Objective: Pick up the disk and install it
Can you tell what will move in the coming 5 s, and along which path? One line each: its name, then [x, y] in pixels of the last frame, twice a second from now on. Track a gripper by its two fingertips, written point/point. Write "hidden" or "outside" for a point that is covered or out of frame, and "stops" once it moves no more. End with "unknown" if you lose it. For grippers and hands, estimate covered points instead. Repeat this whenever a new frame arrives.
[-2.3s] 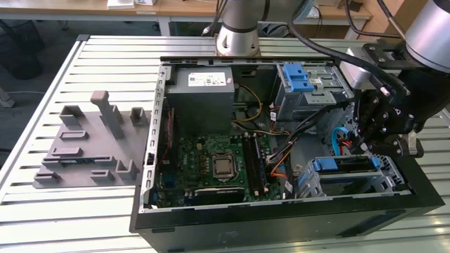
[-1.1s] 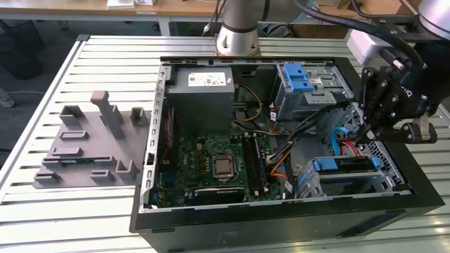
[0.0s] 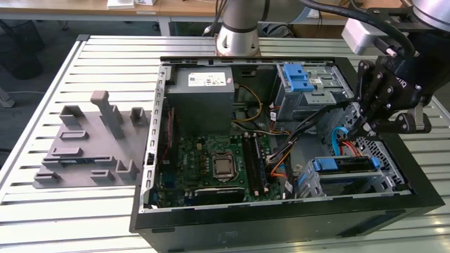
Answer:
black robot gripper: [351, 138]/[348, 134] [351, 129]/[348, 124] [350, 128]/[348, 123] [351, 129]/[348, 124] [352, 130]/[348, 125] [351, 134]/[347, 129] [349, 138]/[346, 133] [349, 138]/[345, 133] [348, 138]/[345, 133] [346, 141]/[343, 135] [345, 142]/[341, 136]

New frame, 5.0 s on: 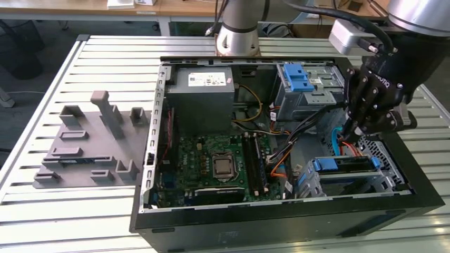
black robot gripper: [345, 142]/[341, 136] [344, 142]/[341, 136] [344, 141]/[340, 136] [343, 143]/[340, 137] [342, 144]/[339, 138] [342, 145]/[339, 140] [342, 147]/[339, 142] [344, 154]/[341, 148] [345, 157]/[342, 150] stops

